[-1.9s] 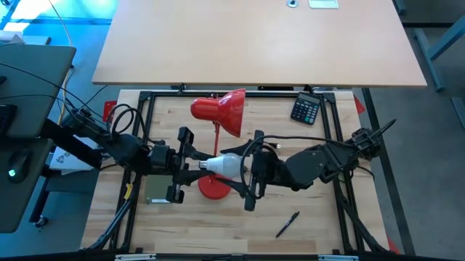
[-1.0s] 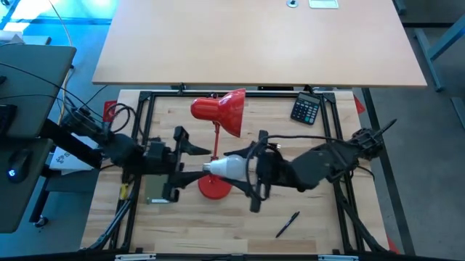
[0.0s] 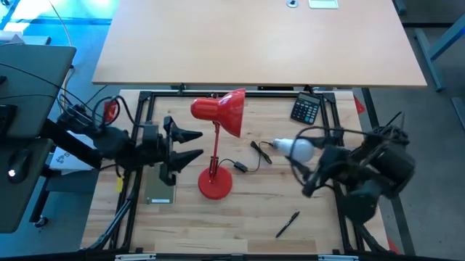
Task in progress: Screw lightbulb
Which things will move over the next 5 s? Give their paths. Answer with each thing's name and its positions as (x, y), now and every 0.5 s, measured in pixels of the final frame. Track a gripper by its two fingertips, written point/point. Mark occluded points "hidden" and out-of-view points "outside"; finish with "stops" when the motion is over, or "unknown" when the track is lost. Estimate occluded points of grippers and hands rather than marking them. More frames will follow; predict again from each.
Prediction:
white lightbulb: (294, 149) (307, 136) (303, 94) (296, 104) (290, 111) (274, 115) (269, 119) (265, 124) (255, 117) (245, 115) (240, 117)
robot's left gripper: (203, 135)/(204, 150) (208, 123)/(210, 135) (213, 110)/(215, 120) (212, 121)/(215, 129) (187, 131)/(192, 134) (175, 105)/(175, 105) (187, 105)/(187, 105) (200, 106)/(200, 106) (202, 104)/(202, 104) stops
robot's right gripper: (288, 154)/(297, 136) (298, 142)/(305, 124) (295, 102)/(304, 84) (285, 117)/(287, 99) (286, 121)/(286, 102) (266, 116)/(269, 100) (262, 118)/(265, 104) (256, 128)/(260, 118) (243, 124)/(246, 117) (240, 119)/(243, 110) (234, 121)/(236, 112)

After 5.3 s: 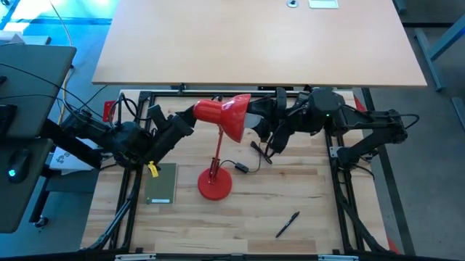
robot's right gripper: (236, 118)/(239, 107) (228, 112)/(230, 104) (228, 115)/(230, 105) (228, 119)/(231, 104) (228, 122)/(232, 104) (228, 124)/(232, 105) (228, 125)/(232, 106) (229, 123)/(231, 110) (230, 116)/(231, 113) (230, 111)/(233, 108) (241, 118)/(244, 111)

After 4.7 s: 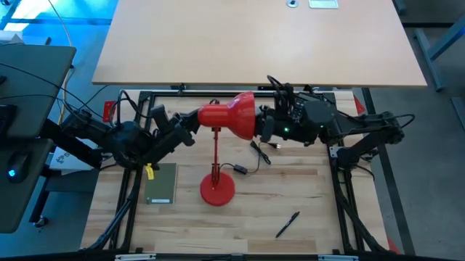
white lightbulb: (240, 116) (244, 114) (244, 113) (242, 113) (241, 115) (239, 117) (239, 116) (239, 117) (239, 117) (239, 121) (240, 127)
robot's left gripper: (207, 106)/(207, 106) (206, 105)/(206, 105) (206, 105)/(206, 105) (208, 108)/(208, 108) (194, 111)/(194, 111) (180, 133)/(180, 133) (230, 201)/(230, 201) (240, 203)/(240, 203) (234, 191)/(234, 191) (222, 188)/(222, 188) (212, 188)/(212, 188)
robot's right gripper: (231, 115)/(234, 110) (247, 117)/(250, 110) (250, 121)/(253, 110) (251, 123)/(255, 108) (253, 125)/(258, 109) (273, 124)/(277, 106) (283, 120)/(288, 103) stops

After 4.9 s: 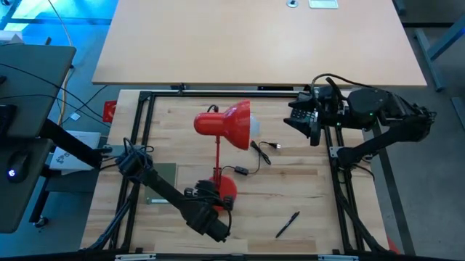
robot's left gripper: (215, 188)/(215, 188) (213, 189)/(213, 189) (208, 178)/(208, 178) (205, 139)/(205, 139) (201, 125)/(201, 125) (202, 115)/(202, 115) stops
robot's right gripper: (283, 119)/(288, 105) (283, 122)/(286, 106) (284, 134)/(287, 111) (273, 130)/(278, 116) (263, 139)/(267, 128) (252, 136)/(256, 125) (247, 135)/(251, 122) (245, 137)/(247, 125) (244, 135)/(247, 124) (243, 137)/(247, 122) (242, 140)/(247, 121)

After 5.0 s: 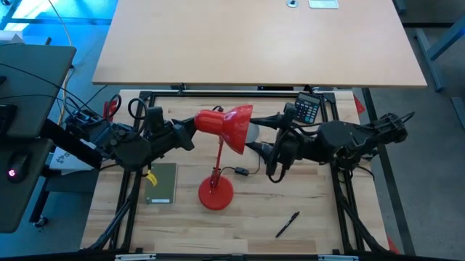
robot's left gripper: (204, 116)/(204, 116) (195, 106)/(195, 106) (196, 108)/(196, 108) (197, 109)/(197, 109) (197, 110)/(197, 110) (197, 110)/(197, 110) (199, 112)/(199, 112) stops
robot's right gripper: (242, 140)/(247, 121) (243, 141)/(248, 122) (243, 141)/(247, 122) (242, 144)/(246, 124) (244, 139)/(245, 128) (246, 128)/(243, 133) (247, 128)/(243, 134) (246, 129)/(244, 133) (246, 128)/(244, 133) (246, 132)/(243, 135) (245, 134)/(242, 137)

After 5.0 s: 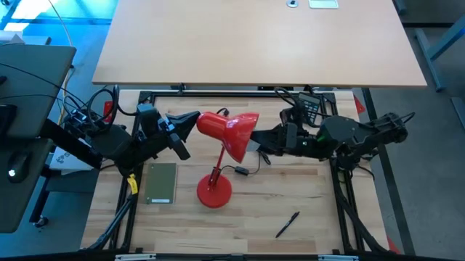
robot's right gripper: (245, 134)/(242, 137) (263, 132)/(260, 131) (268, 142)/(271, 135) (276, 163)/(275, 135) (256, 153)/(261, 139) (250, 143)/(255, 130) (246, 142)/(251, 128) (244, 142)/(250, 127) (244, 144)/(249, 130) stops

